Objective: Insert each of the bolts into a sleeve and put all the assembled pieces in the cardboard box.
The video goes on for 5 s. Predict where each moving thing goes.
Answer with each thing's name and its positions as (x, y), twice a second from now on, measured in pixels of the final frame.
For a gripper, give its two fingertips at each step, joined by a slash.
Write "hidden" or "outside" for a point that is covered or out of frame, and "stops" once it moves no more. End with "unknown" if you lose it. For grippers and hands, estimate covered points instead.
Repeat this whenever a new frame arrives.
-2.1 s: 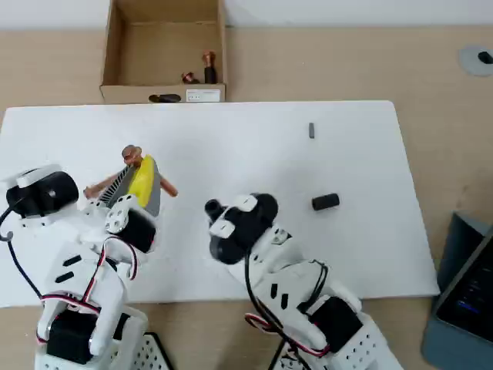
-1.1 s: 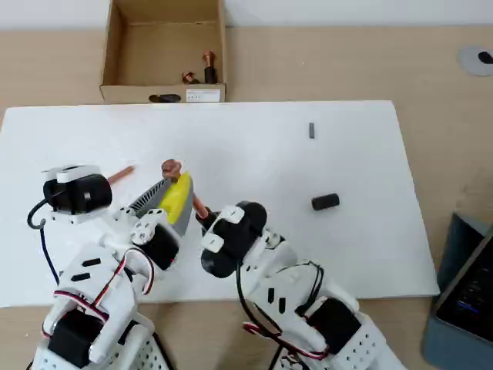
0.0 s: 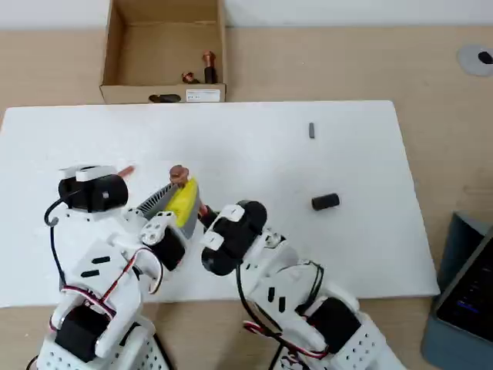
copper bolt: (191, 193) (199, 217) (214, 228) (233, 223) (273, 191) (263, 121) (234, 63) (213, 58) (202, 69) (199, 75) (198, 76)
black sleeve: (212, 220) (212, 222) hidden (214, 220) hidden hidden hidden hidden hidden (197, 76) (196, 76)
assembled copper bolt and black sleeve: (193, 82) (193, 82) (193, 82) (193, 82) (193, 82) (193, 82) (193, 82) (193, 82) (189, 83) (176, 86) (176, 86)
left gripper: (179, 183)/(193, 178) (188, 206)/(203, 204) (187, 203)/(217, 211) (160, 192)/(188, 195) (108, 199)/(117, 198) (110, 215)/(118, 215) stops
right gripper: (210, 229)/(223, 217) (208, 231)/(221, 219) (210, 230)/(224, 219) (222, 224)/(235, 214) (266, 201)/(283, 193) (255, 128)/(272, 122) (226, 68)/(241, 61) (206, 62)/(220, 56) (196, 72)/(211, 65) (193, 74)/(214, 65) (201, 72)/(221, 64)

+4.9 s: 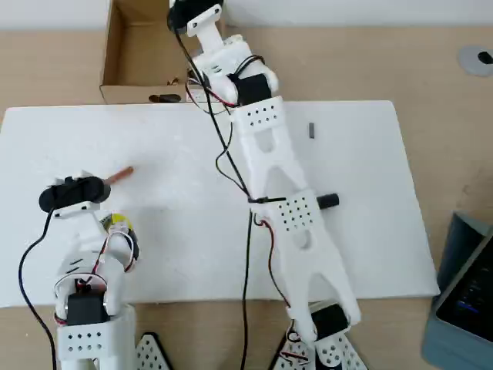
right gripper: (199, 70)/(220, 62) (208, 80)/(228, 72) (227, 94)/(247, 86) (270, 148)/(288, 137) (297, 191)/(313, 176) (317, 205)/(327, 184) (322, 208)/(326, 185) (321, 212)/(322, 189) (320, 214)/(321, 190) stops

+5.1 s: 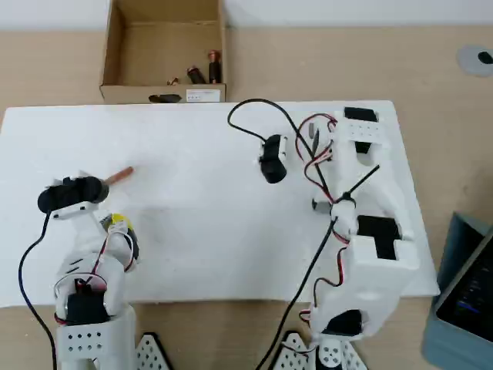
left gripper: (110, 215)/(118, 214) (110, 215)/(118, 214) (110, 215)/(118, 214) (110, 215)/(118, 214) (110, 215)/(118, 214) (109, 214)/(117, 214) (97, 197)/(106, 196) (90, 182)/(104, 186) (91, 180)/(104, 195) (90, 174)/(99, 193) (91, 176)/(97, 196)
right gripper: (323, 210)/(321, 193) (327, 214)/(325, 197) (319, 188)/(320, 173) (307, 156)/(317, 145) (318, 140)/(334, 135) (330, 183)/(347, 181) (346, 212)/(363, 211) (357, 217)/(374, 218) stops

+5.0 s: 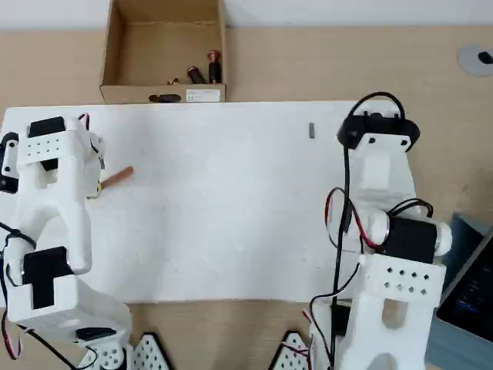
copper bolt: (108, 182) (109, 183) (110, 184) (110, 187) (109, 190) (118, 151) (134, 167) (138, 188) (139, 181) (161, 173) (186, 181)
left gripper: (91, 176)/(97, 196) (93, 179)/(99, 196) (95, 183)/(100, 196) (95, 184)/(100, 196) (95, 183)/(99, 196) (101, 144)/(111, 139) (122, 156)/(135, 148) (127, 178)/(139, 172) (125, 174)/(137, 166) (146, 168)/(159, 159) (171, 174)/(186, 166)
right gripper: (357, 217)/(374, 218) (357, 217)/(374, 218) (357, 217)/(374, 218) (356, 212)/(373, 214) (355, 205)/(372, 206) (350, 187)/(368, 187) (343, 182)/(361, 180) (307, 195)/(325, 191) (272, 205)/(288, 197) (240, 218)/(254, 208) (226, 226)/(239, 215)

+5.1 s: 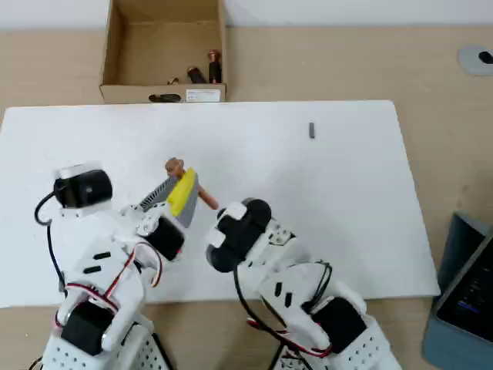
copper bolt: (191, 183) (196, 189) (212, 203) (228, 217) (231, 222) (233, 225) (263, 210) hidden (221, 89) hidden hidden
left gripper: (176, 176)/(191, 168) (180, 179)/(194, 172) (196, 192)/(211, 187) (213, 206)/(229, 203) (205, 192)/(227, 194) (187, 179)/(206, 181) (109, 179)/(118, 177) (110, 203)/(118, 202) stops
right gripper: (224, 227)/(237, 216) (225, 224)/(237, 213) (225, 224)/(238, 212) (226, 224)/(238, 212) (225, 226)/(237, 214) (226, 225)/(238, 214) (253, 214)/(268, 203) (257, 167)/(275, 159) (215, 96)/(231, 87) (191, 57)/(206, 50) (185, 65)/(198, 58)

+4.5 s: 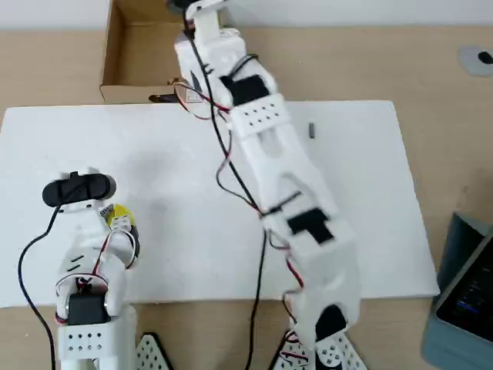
right gripper: (191, 57)/(206, 50) (185, 65)/(198, 58) (179, 72)/(193, 64) (181, 71)/(201, 61) (201, 67)/(222, 58) (221, 64)/(243, 56) (278, 76)/(301, 70) (349, 116)/(372, 113) (343, 162)/(360, 160) (320, 200)/(331, 199) (317, 208)/(327, 207)

